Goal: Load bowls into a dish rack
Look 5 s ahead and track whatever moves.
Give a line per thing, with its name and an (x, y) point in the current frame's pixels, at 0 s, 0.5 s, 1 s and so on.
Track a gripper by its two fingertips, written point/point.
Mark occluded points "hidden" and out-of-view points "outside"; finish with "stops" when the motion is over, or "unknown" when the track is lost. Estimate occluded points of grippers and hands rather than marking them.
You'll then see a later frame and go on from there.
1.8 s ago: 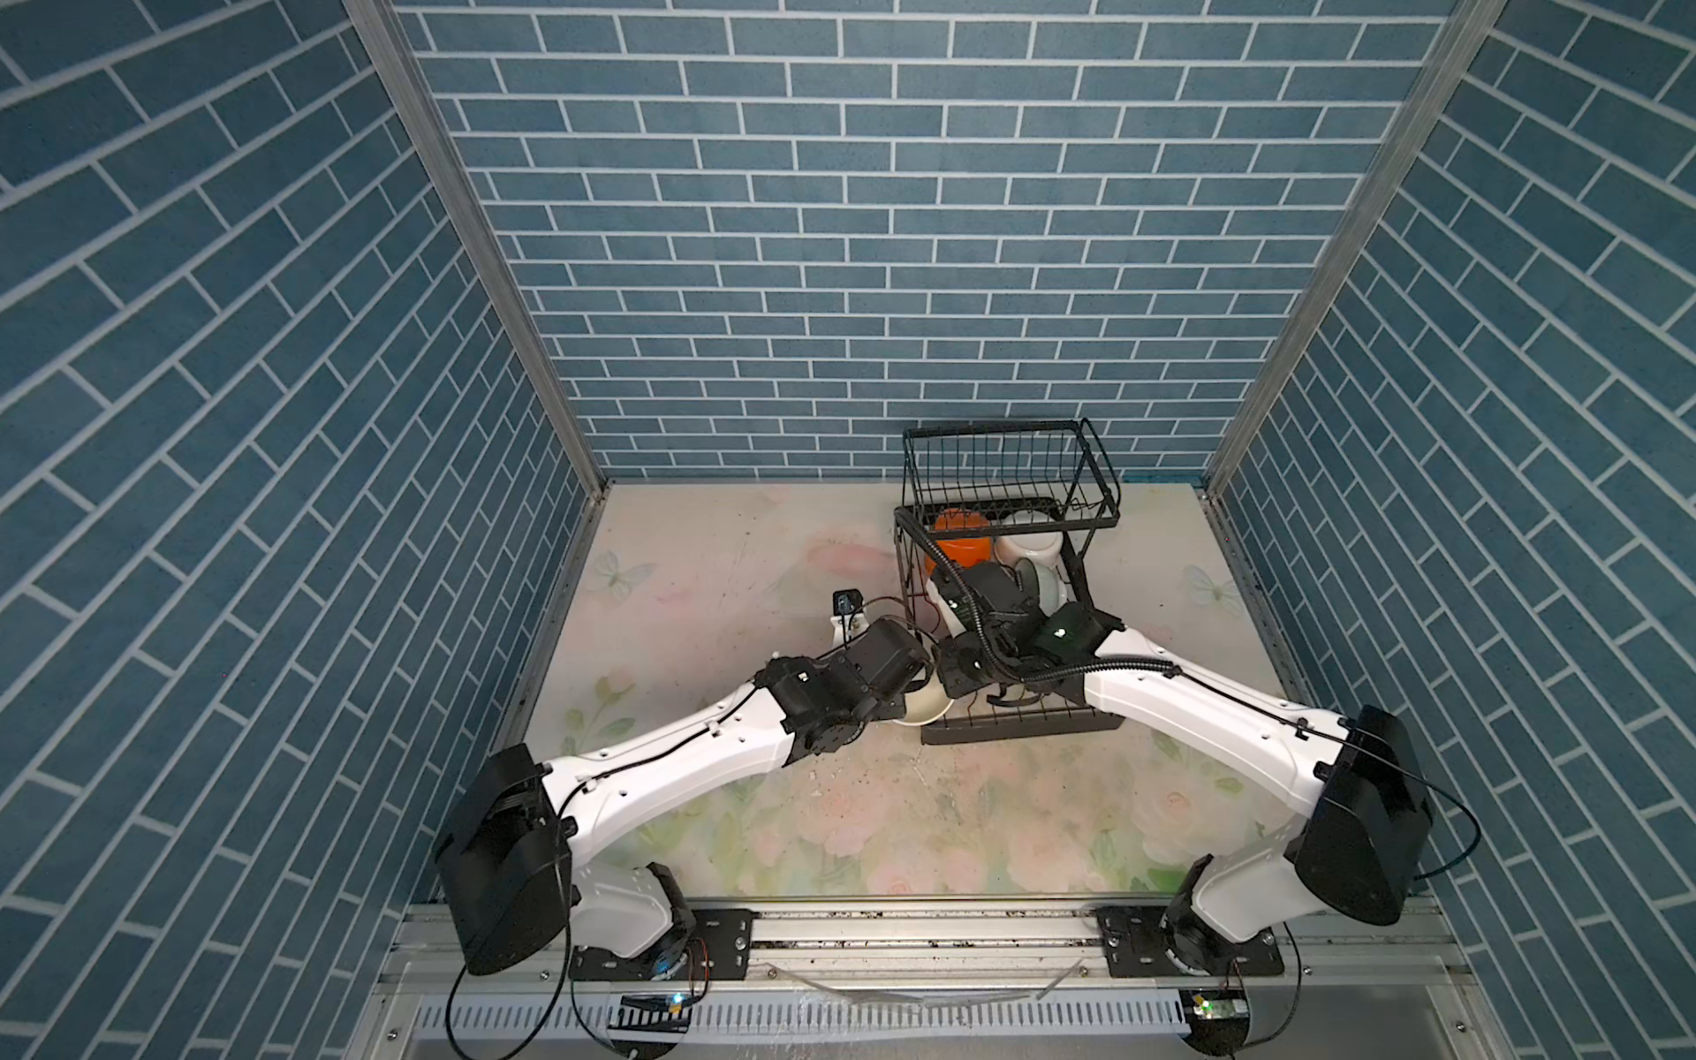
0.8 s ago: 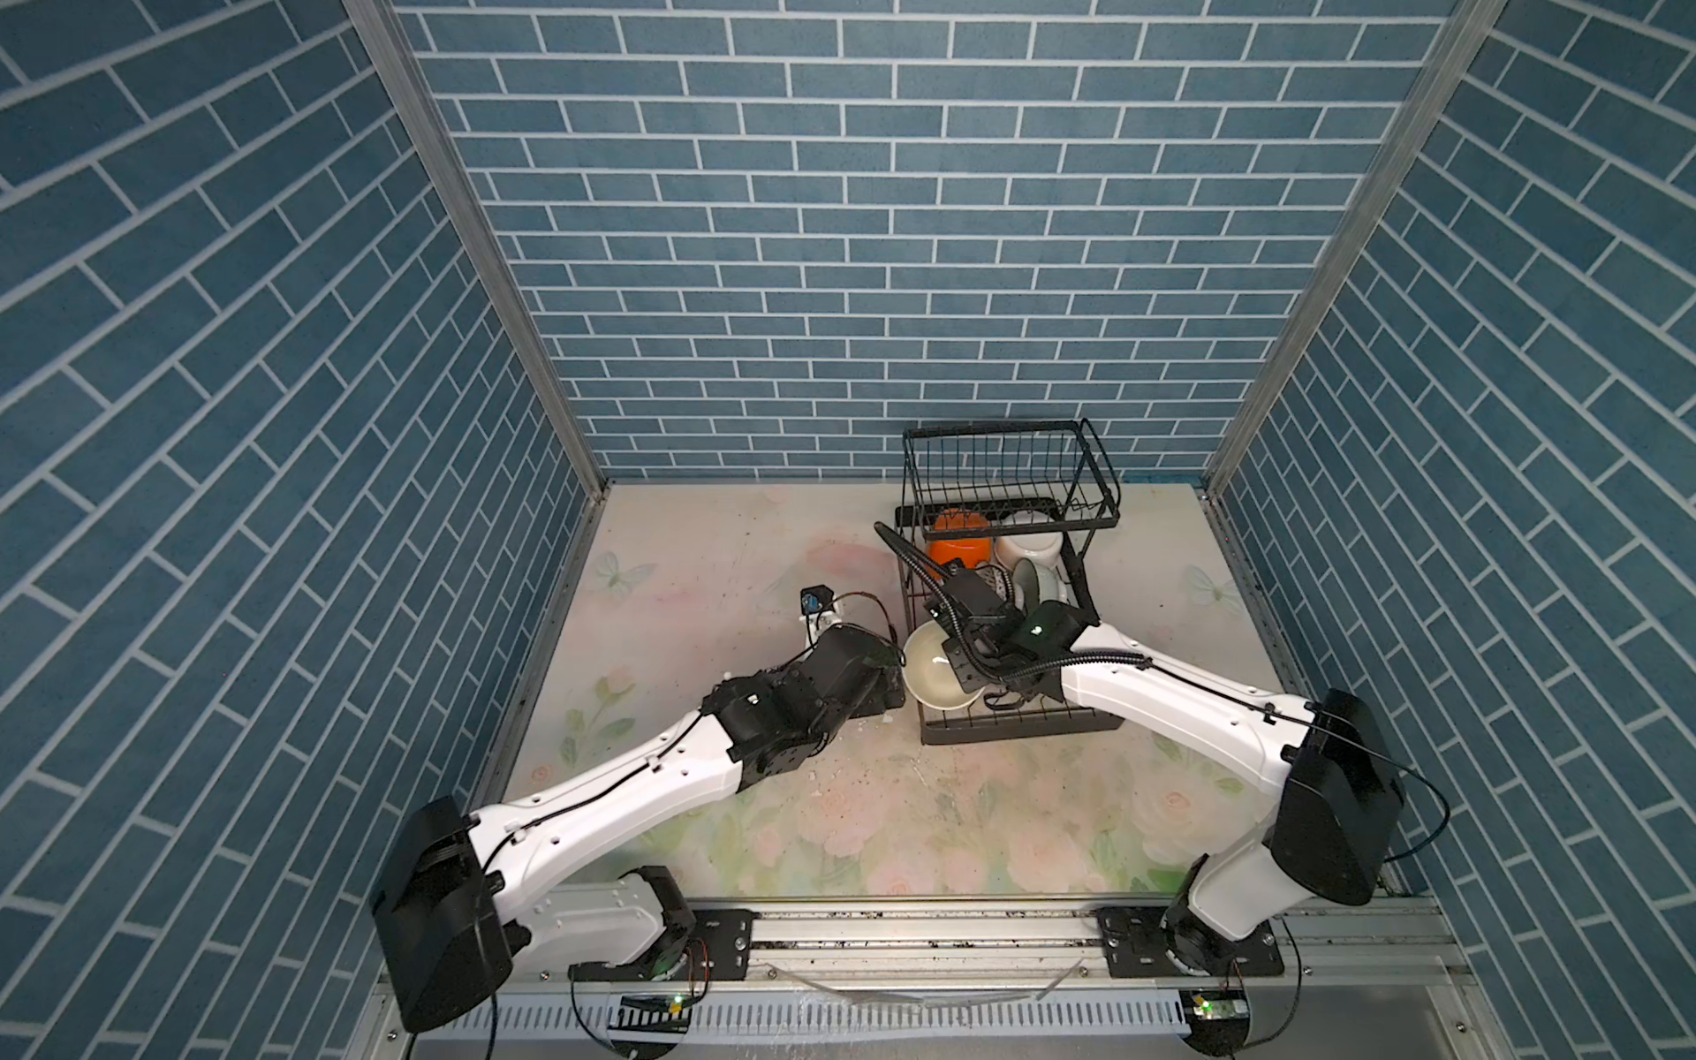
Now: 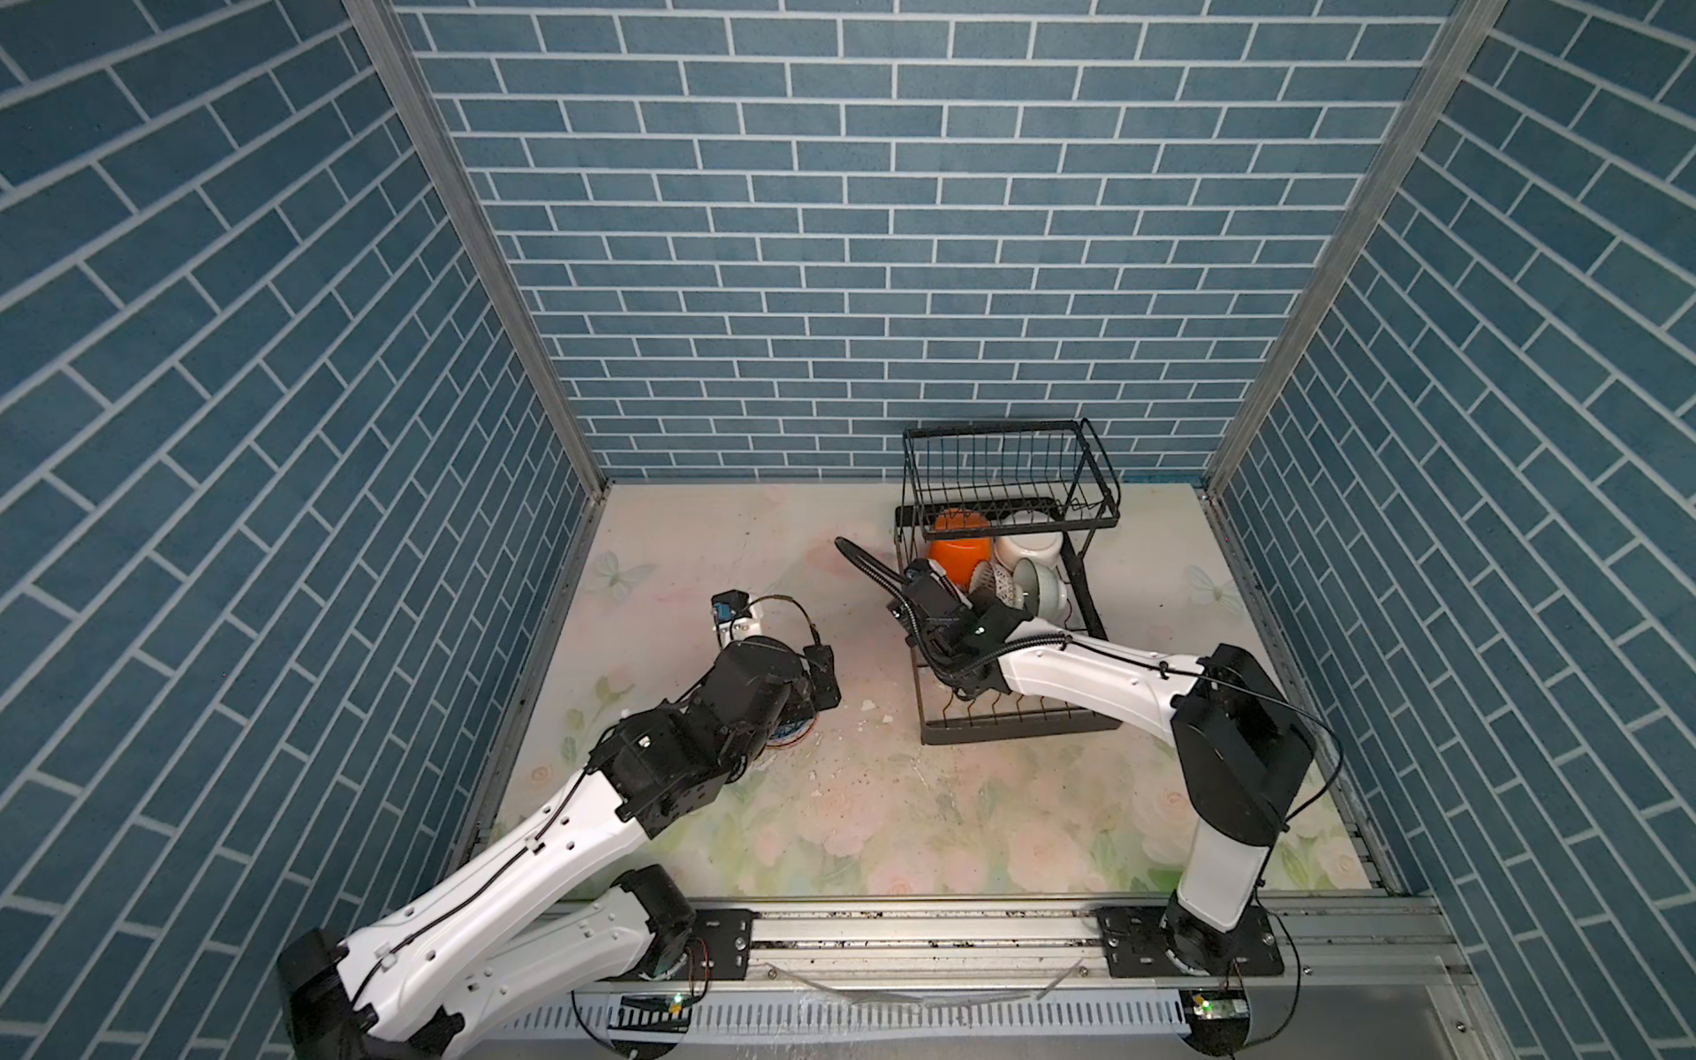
robot's right gripper: (981, 607)/(985, 604) (971, 577)/(974, 574) (965, 558)/(968, 556) (965, 565)/(968, 563) (973, 562)/(976, 559) (970, 564)/(973, 562) stops

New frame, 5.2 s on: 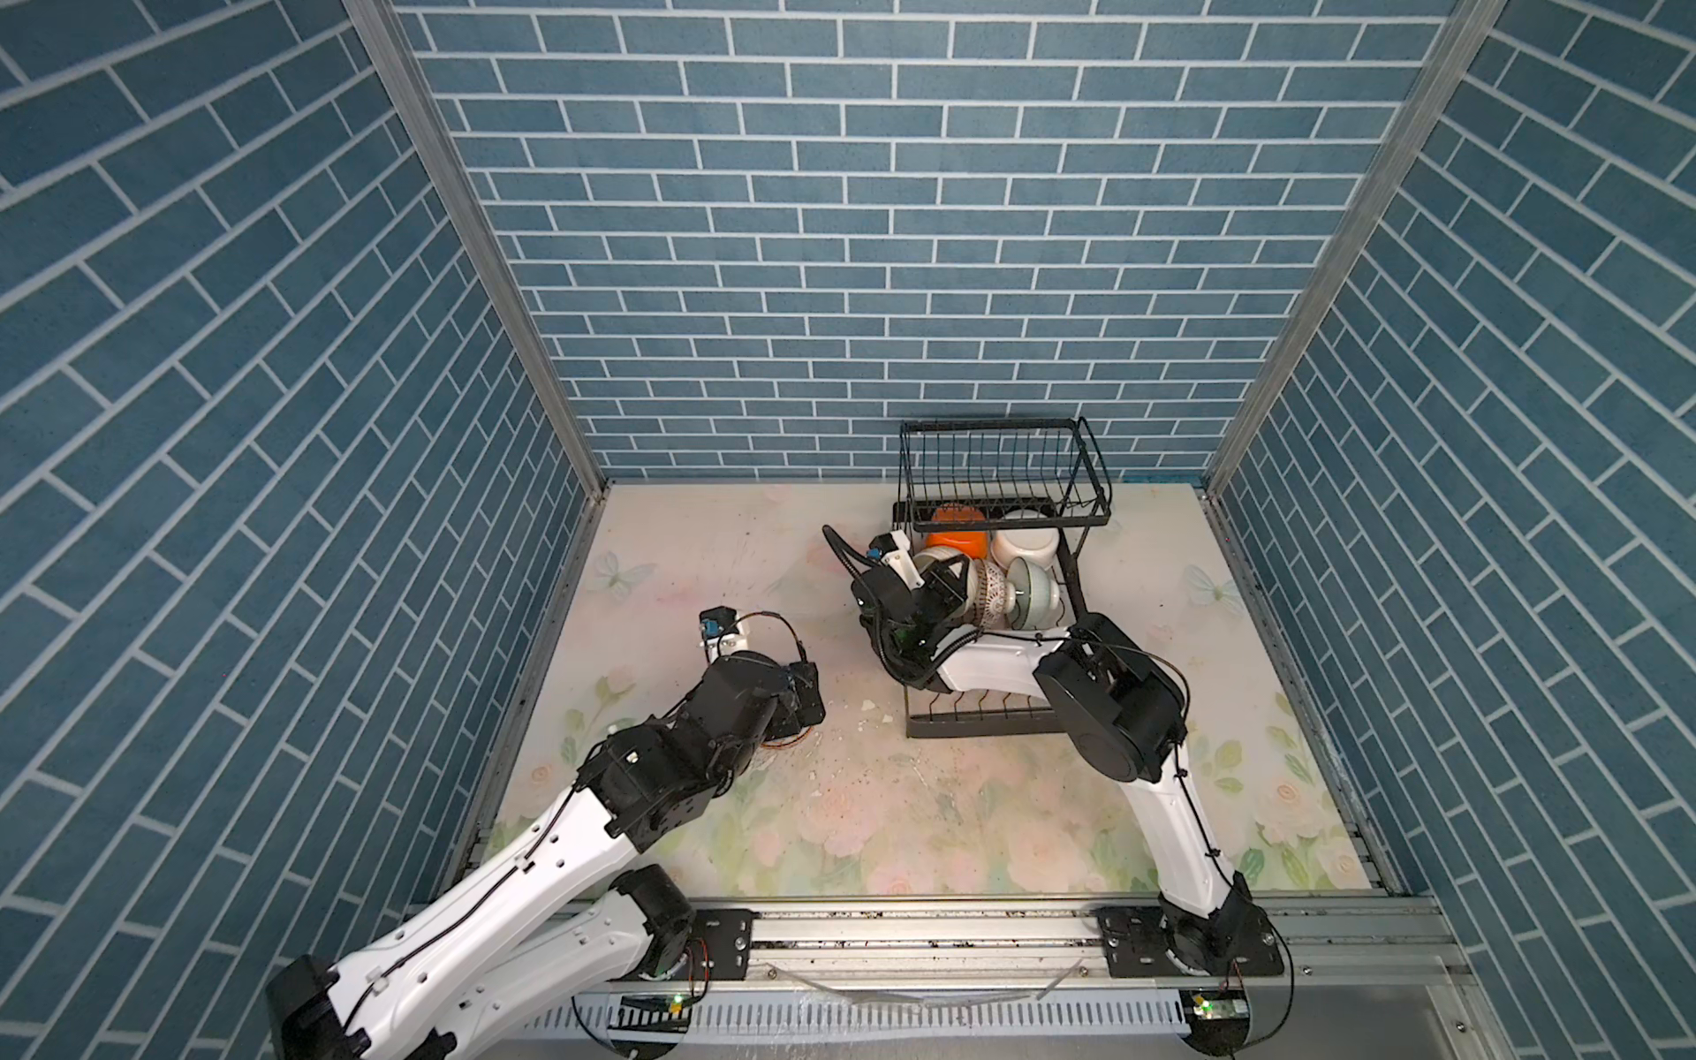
robot's left gripper: (743, 686)/(815, 669) (756, 688)/(827, 672) (762, 688)/(831, 673) (761, 688)/(831, 673) (761, 688)/(831, 673) (760, 690)/(830, 675) (755, 690)/(826, 674) (749, 692)/(820, 677) (746, 694)/(817, 678) (733, 702)/(806, 686) (714, 722)/(787, 701)
robot's right gripper: (961, 560)/(964, 558) (964, 559)/(966, 557) (963, 565)/(965, 562) (959, 572)/(966, 564) (951, 577)/(959, 568) (934, 588)/(946, 574) (930, 591)/(954, 564) (927, 606)/(960, 573) (928, 618)/(968, 585) (929, 626)/(974, 594) (960, 631)/(1006, 609)

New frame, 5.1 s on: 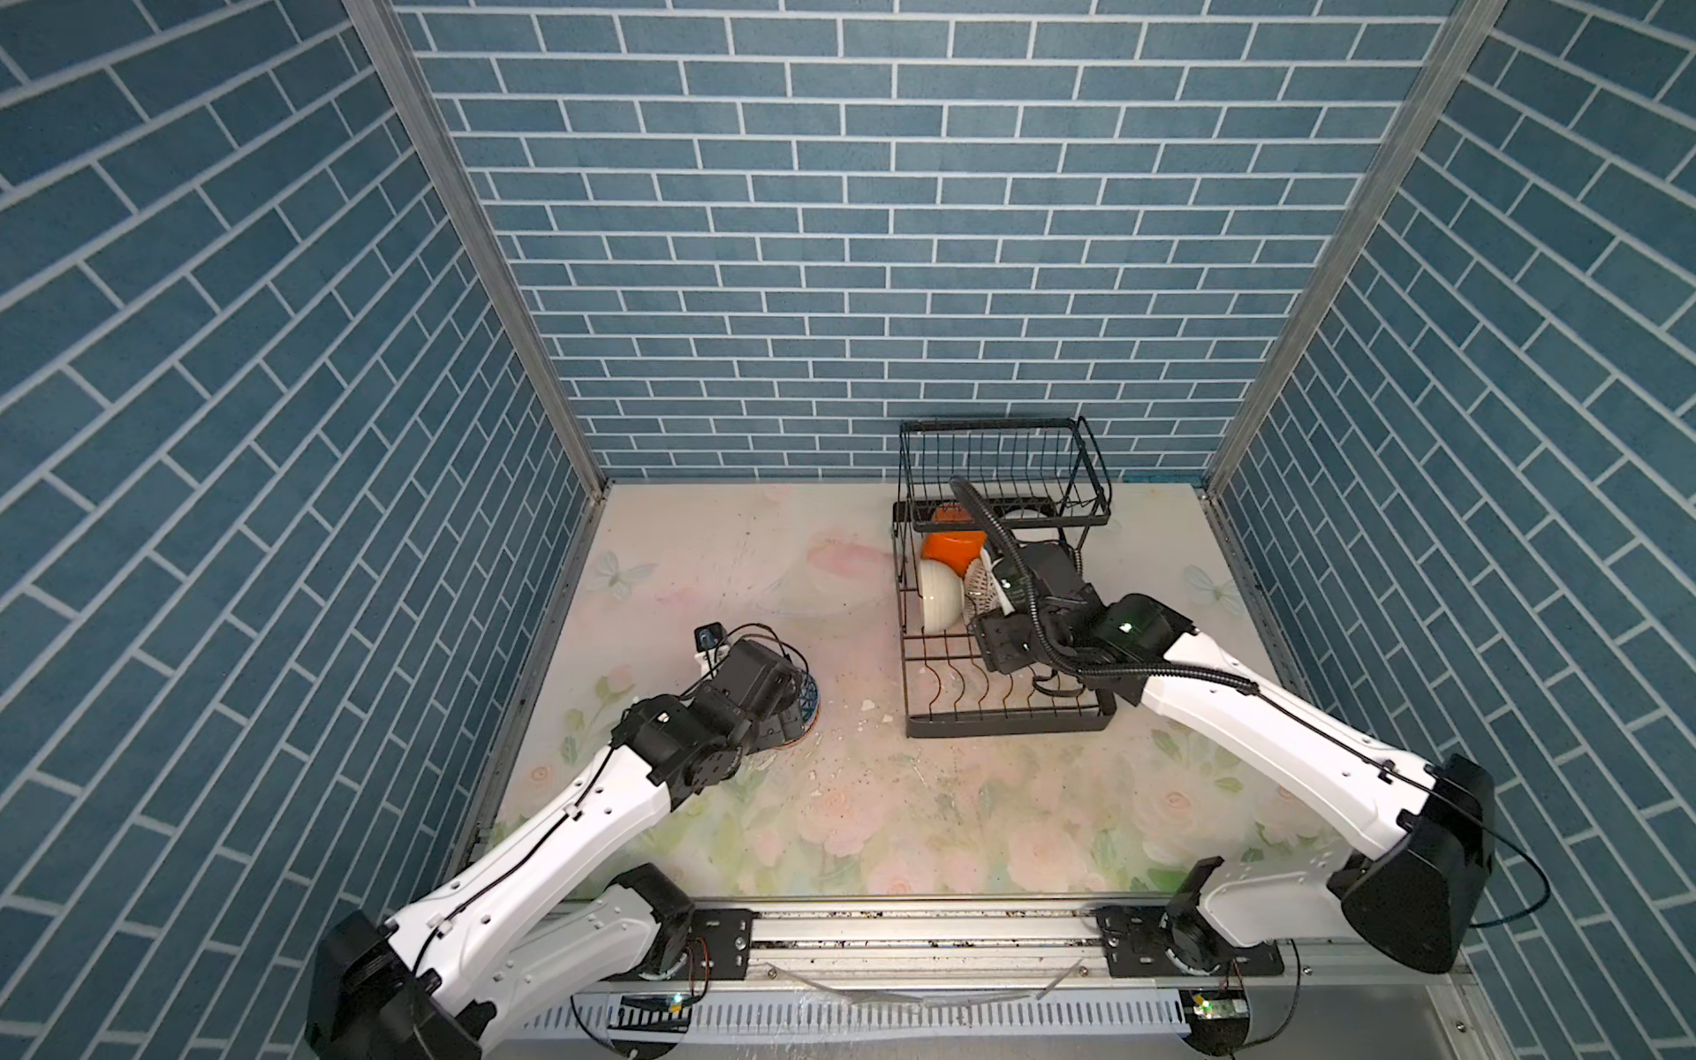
robot's left gripper: (712, 726)/(785, 704) (711, 741)/(774, 719) (723, 743)/(761, 732) (733, 735)/(759, 727) (740, 733)/(758, 728) (747, 720)/(749, 719) (737, 724)/(759, 717) (734, 718)/(788, 703) (778, 698)/(825, 707) (790, 698)/(822, 709) (800, 711)/(819, 718)
robot's right gripper: (976, 631)/(1023, 612) (993, 661)/(1037, 645) (991, 670)/(1031, 655) (984, 671)/(1023, 657) (982, 672)/(1020, 658) (982, 673)/(1017, 659) (980, 677)/(1012, 664) stops

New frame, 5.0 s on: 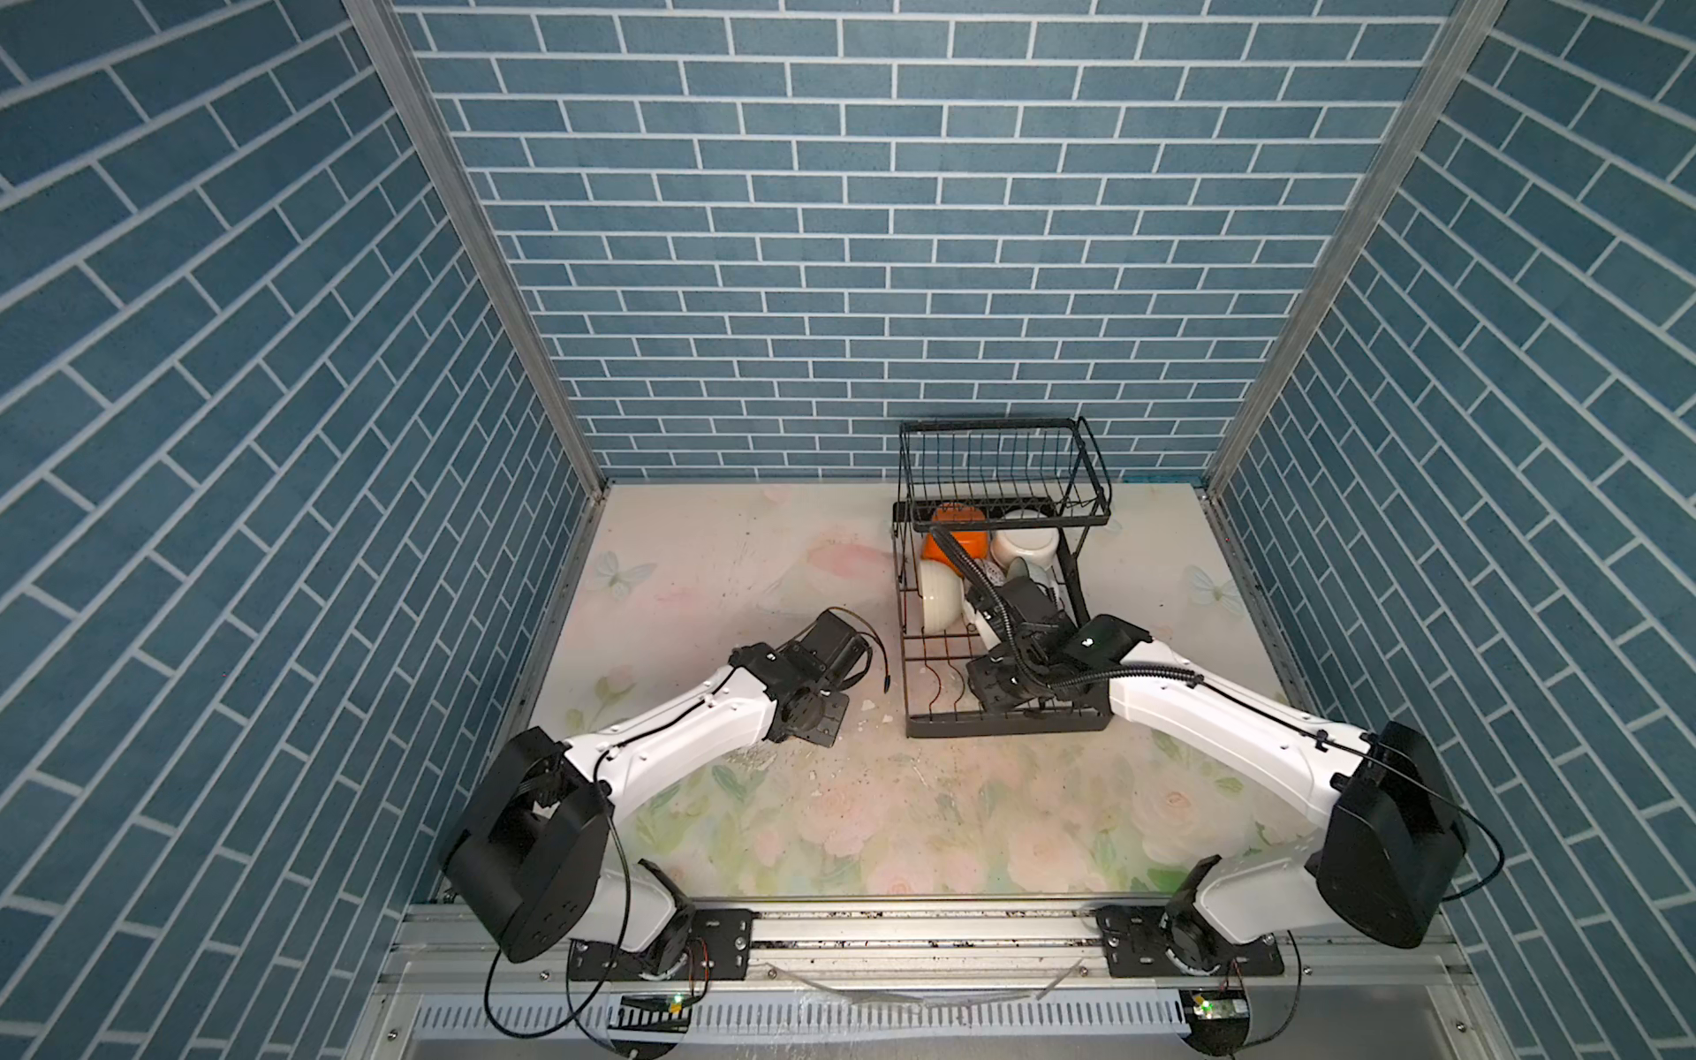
robot's left gripper: (802, 711)/(818, 717) (806, 712)/(811, 714) (798, 707)/(802, 709) (817, 696)/(822, 698) (878, 714)/(882, 719) (909, 734)/(910, 739) (919, 734)/(920, 739) (922, 744)/(923, 750) stops
robot's right gripper: (972, 685)/(1003, 673) (971, 688)/(1001, 675) (969, 690)/(999, 677) (960, 669)/(990, 657) (966, 636)/(995, 626) (957, 614)/(985, 603) (934, 651)/(959, 636) (930, 659)/(954, 643) (926, 665)/(948, 650) (931, 683)/(952, 668) (939, 686)/(945, 682)

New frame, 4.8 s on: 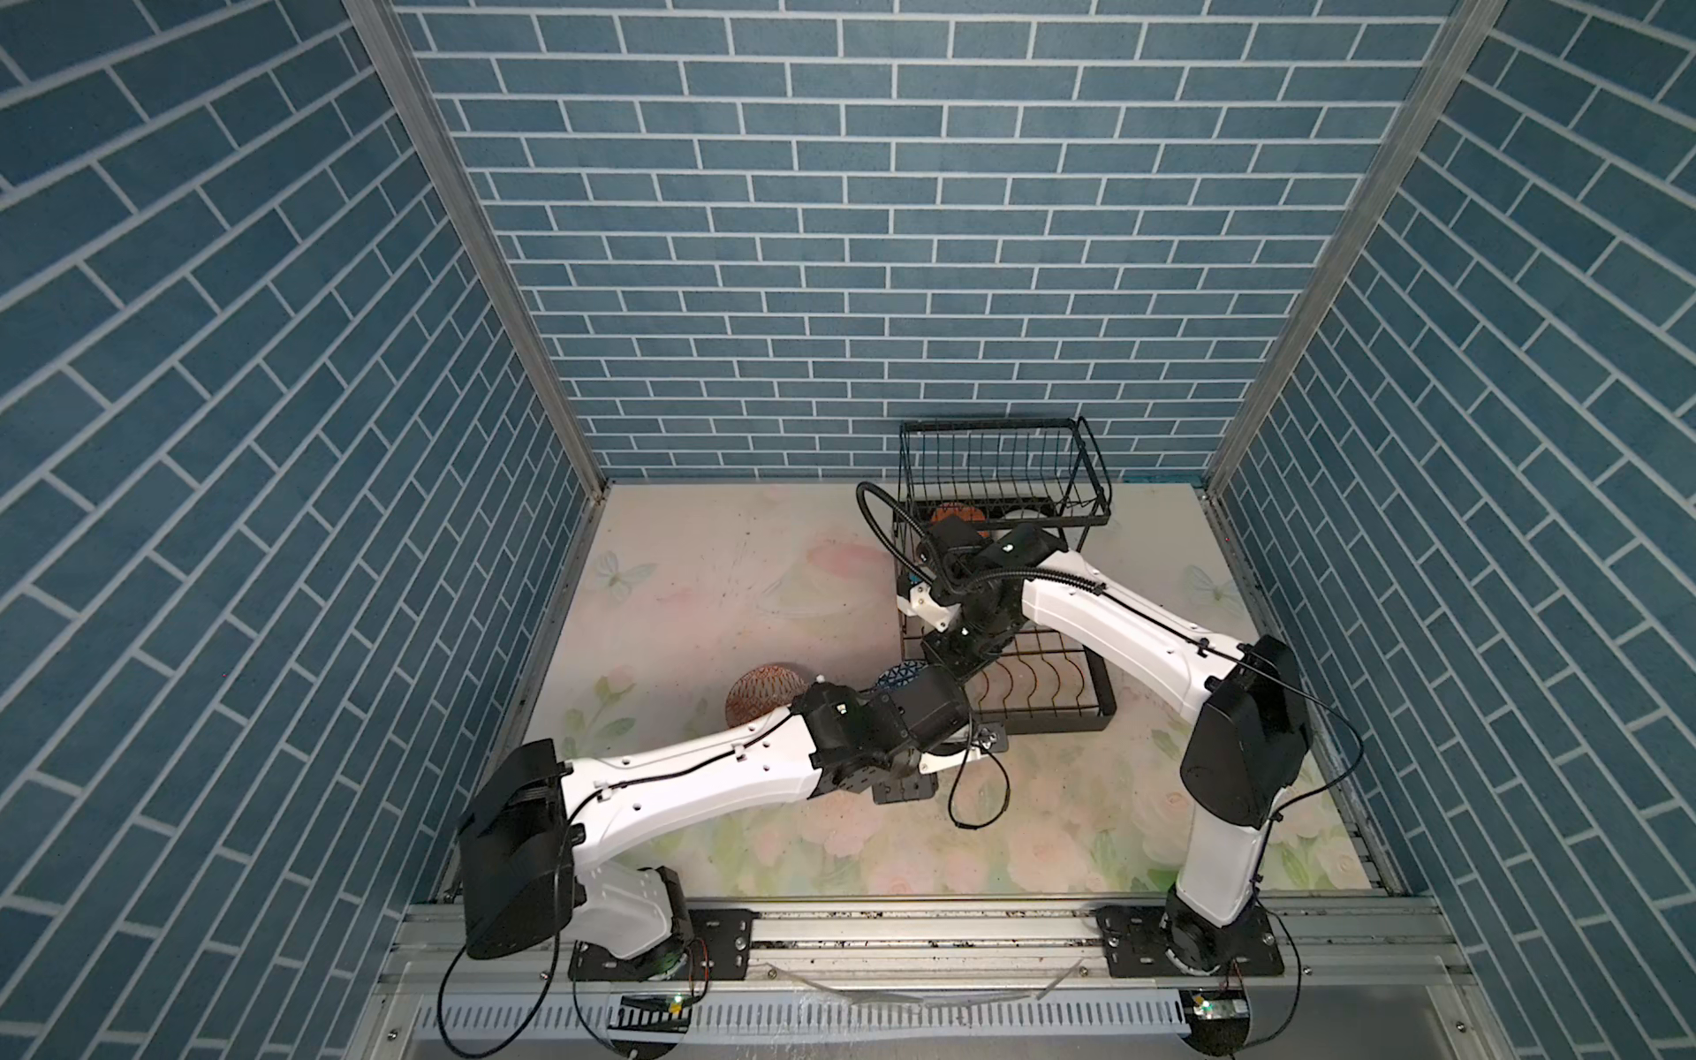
blue patterned bowl: (914, 694) (917, 694) (928, 680) (943, 666) (978, 649) (999, 647) (1020, 644) (1028, 656) (1034, 666) stops
robot's left gripper: (921, 749)/(921, 754) (925, 748)/(926, 754) (919, 698)/(933, 758) (902, 663)/(938, 738) (865, 633)/(927, 676) (847, 620)/(913, 637) (844, 620)/(910, 633) (816, 616)/(881, 623) (807, 614)/(872, 620) stops
robot's right gripper: (936, 683)/(952, 672) (942, 685)/(944, 683) (943, 677)/(946, 675) (968, 650)/(971, 648) (1009, 626)/(1012, 624) (1074, 616)/(1077, 614) (1099, 603)/(1101, 601) (1087, 622)/(1089, 620) (1078, 624)/(1080, 622) (1071, 625)/(1073, 623) (1057, 629)/(1059, 627)

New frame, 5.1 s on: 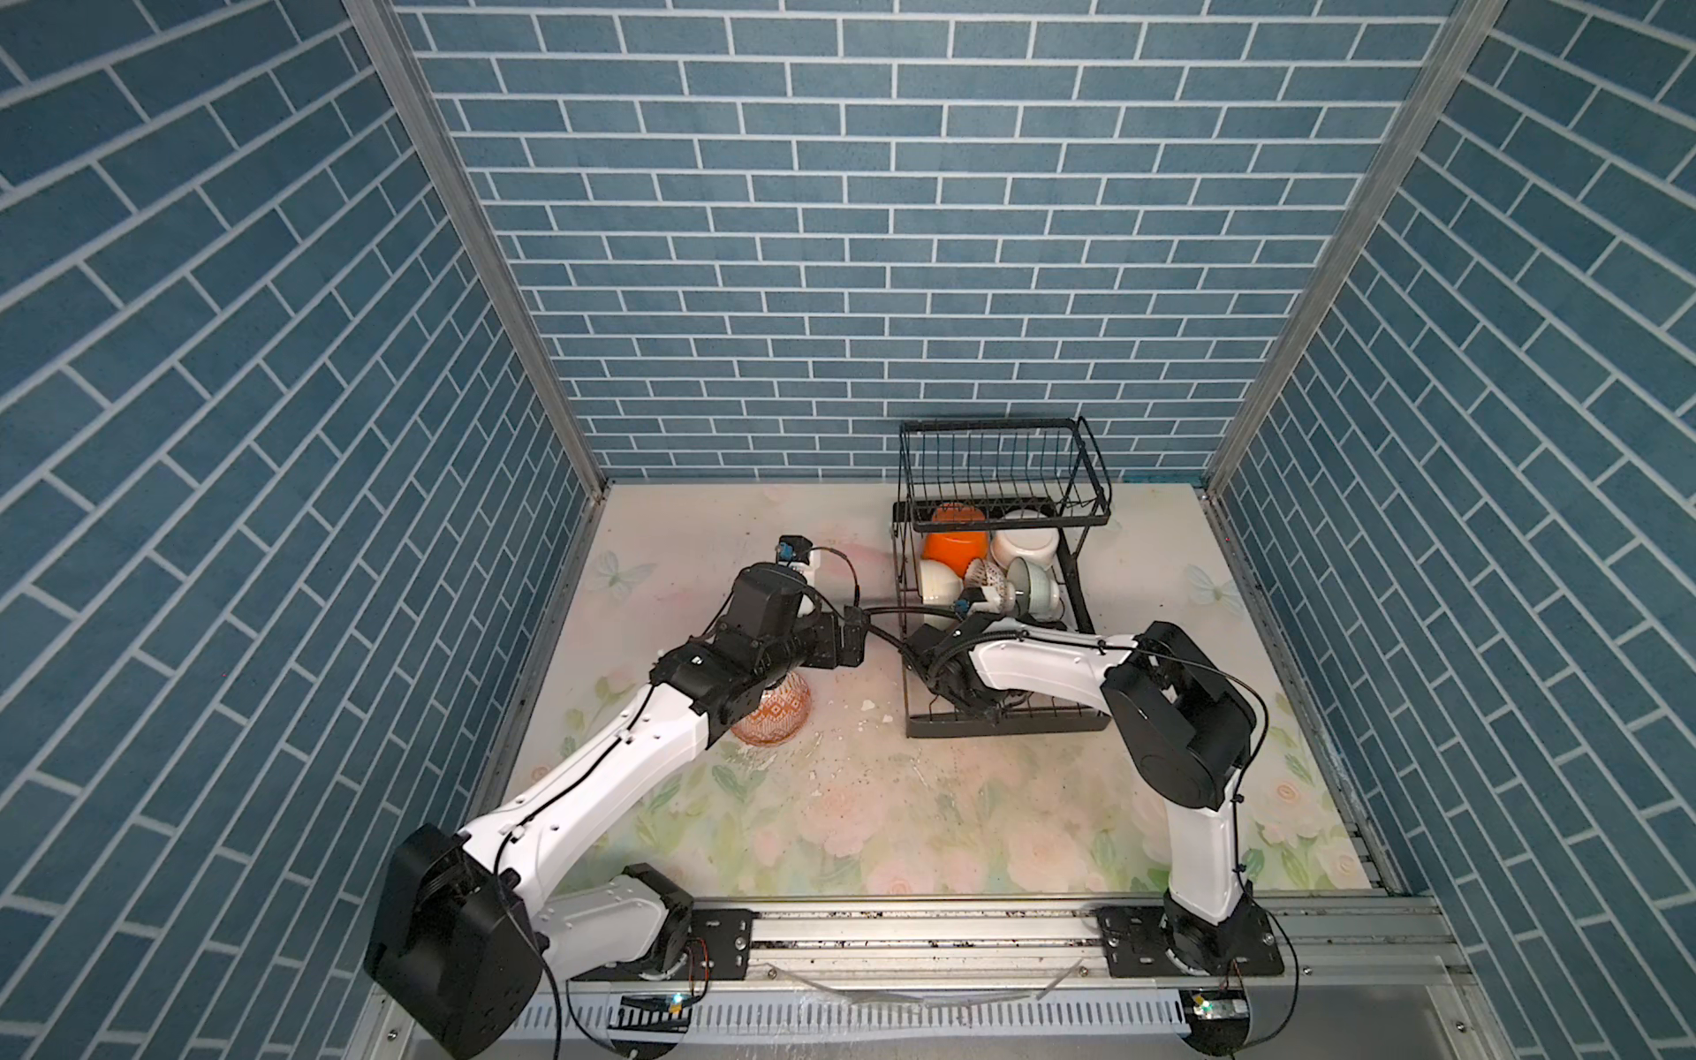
robot's left gripper: (803, 613)/(868, 618) (802, 615)/(867, 621) (797, 613)/(863, 619) (784, 621)/(851, 625) (756, 637)/(826, 634) (733, 661)/(804, 653) (697, 691)/(770, 677) (711, 718)/(768, 702) (730, 716)/(772, 705) (742, 713)/(767, 706) (751, 704)/(763, 701)
robot's right gripper: (1057, 629)/(1058, 627) (1059, 639)/(1060, 637) (1044, 655)/(1056, 643) (1025, 668)/(1062, 639) (1015, 645)/(1062, 618) (951, 642)/(1002, 617) (920, 643)/(970, 619) stops

